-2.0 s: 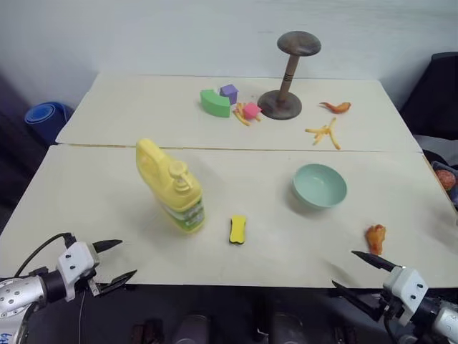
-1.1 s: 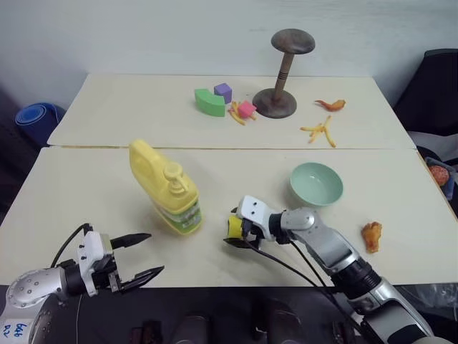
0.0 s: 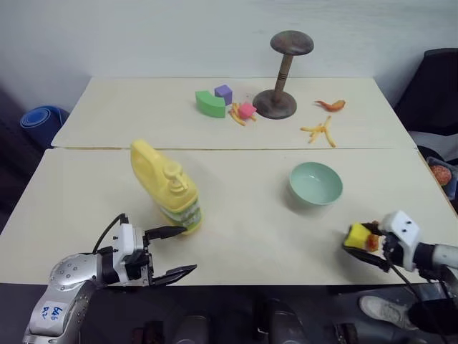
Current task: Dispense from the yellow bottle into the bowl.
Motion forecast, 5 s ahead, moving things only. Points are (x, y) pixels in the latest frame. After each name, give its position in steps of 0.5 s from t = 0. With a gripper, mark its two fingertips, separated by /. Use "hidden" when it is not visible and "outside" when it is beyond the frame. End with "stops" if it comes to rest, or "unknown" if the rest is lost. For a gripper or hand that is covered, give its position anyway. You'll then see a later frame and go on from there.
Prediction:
yellow sponge: (356, 238) (389, 243) (396, 251) hidden (381, 246) (377, 243) (374, 242) (377, 244) (375, 243) hidden (379, 241)
green bowl: (316, 184) (319, 185) (317, 183) (293, 176) (257, 180) (234, 188) (219, 184) (231, 198) (257, 202) (258, 207) (257, 207)
toy chicken drumstick: (371, 236) (387, 229) hidden (391, 234) hidden (387, 234) hidden hidden hidden (388, 234) (386, 231)
left gripper: (188, 229)/(198, 266) (185, 223)/(197, 258) (182, 220)/(195, 254) (153, 189)/(164, 213) (149, 150)/(153, 158) (183, 143)/(185, 146) (190, 143)/(191, 146) (177, 138)/(179, 141) (139, 176)/(140, 178) (150, 222)/(151, 225) (163, 229)/(164, 231)
right gripper: (342, 247)/(354, 225) (336, 227)/(351, 203) (294, 202)/(305, 186) (275, 194)/(280, 188) (257, 208)/(260, 202) (243, 220)/(244, 213) (229, 216)/(229, 207) (241, 226)/(241, 217) (257, 229)/(258, 222) (258, 244)/(257, 211) (259, 244)/(263, 214)

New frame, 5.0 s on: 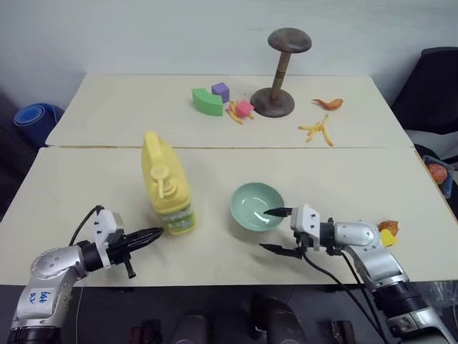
green bowl: (257, 207) (263, 206) (271, 206) (278, 208) (266, 203) (248, 186) (233, 182) (230, 201) (225, 200) (243, 196) (284, 199)
yellow pump bottle: (167, 185) (167, 185) (170, 184) (174, 183) (178, 181) (179, 179) (177, 180) (177, 181) (177, 181) (179, 181) (170, 183)
left gripper: (162, 229)/(163, 231) (170, 234)/(171, 236) (174, 228)/(174, 231) (182, 225)/(183, 228) (173, 199)/(175, 202) (203, 128)/(204, 131) (215, 138)/(216, 141) (214, 137)/(215, 140) (213, 140)/(215, 143) (191, 129)/(192, 133) (136, 183)/(137, 185)
right gripper: (259, 244)/(263, 213) (252, 236)/(253, 224) (262, 235)/(264, 225) (272, 235)/(275, 227) (263, 234)/(266, 225) (247, 221)/(249, 210) (234, 218)/(236, 207) (235, 237)/(236, 224) (231, 238)/(233, 225) (244, 231)/(248, 218) (276, 225)/(280, 217)

